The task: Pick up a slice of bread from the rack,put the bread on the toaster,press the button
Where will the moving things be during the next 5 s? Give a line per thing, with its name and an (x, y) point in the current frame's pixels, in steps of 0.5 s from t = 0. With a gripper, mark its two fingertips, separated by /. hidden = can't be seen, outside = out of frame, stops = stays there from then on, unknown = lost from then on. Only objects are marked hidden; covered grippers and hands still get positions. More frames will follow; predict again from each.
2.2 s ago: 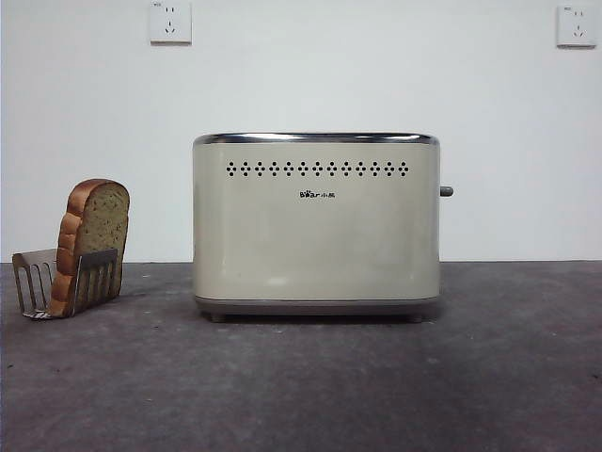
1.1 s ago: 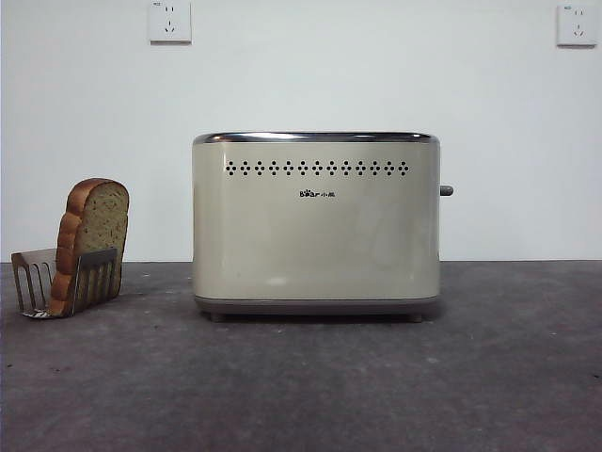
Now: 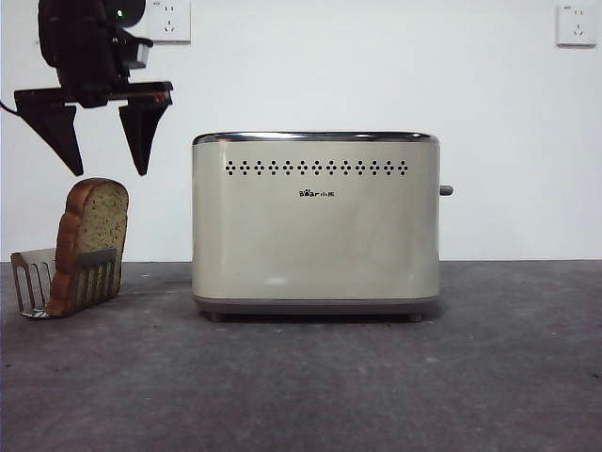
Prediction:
slice of bread: (89, 247) (90, 247) (87, 221) (93, 178) (160, 71) (234, 1) (282, 17) (290, 45) (293, 73) (299, 117) (317, 155)
left gripper: (79, 175)/(142, 174) (95, 194)/(121, 194) (95, 173)/(108, 173) (98, 132)/(108, 132) (141, 45)/(150, 44) outside outside outside outside (291, 69)/(292, 72) (314, 101)/(315, 104)

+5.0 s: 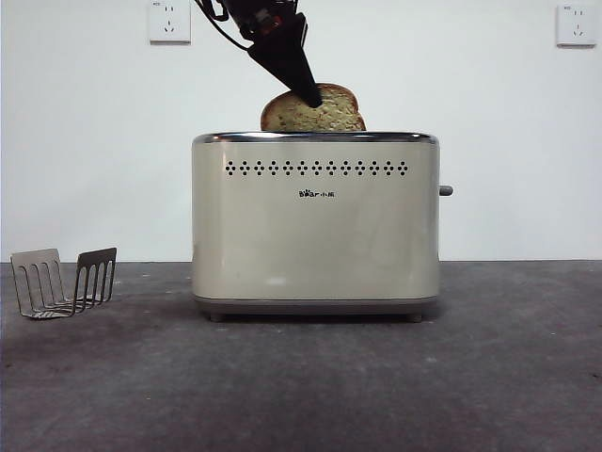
slice of bread: (318, 156) (318, 145) (318, 145) (318, 145) (317, 159) (320, 189) (322, 202) (323, 203) (323, 183) (323, 172) (323, 172)
gray toaster lever: (446, 190) (446, 190) (446, 190) (446, 191) (447, 203) (447, 230) (446, 242) (446, 242) (446, 218) (446, 205) (446, 205)
left gripper: (315, 103)/(316, 105) (312, 70)/(328, 64) outside outside outside outside outside outside outside outside outside
right gripper: outside outside (503, 80)/(506, 85) (446, 148)/(449, 153) (440, 192)/(442, 197) (439, 218)/(442, 223) (439, 231)/(441, 235) (439, 231)/(441, 235) (440, 205)/(442, 210) (472, 104)/(475, 108) outside

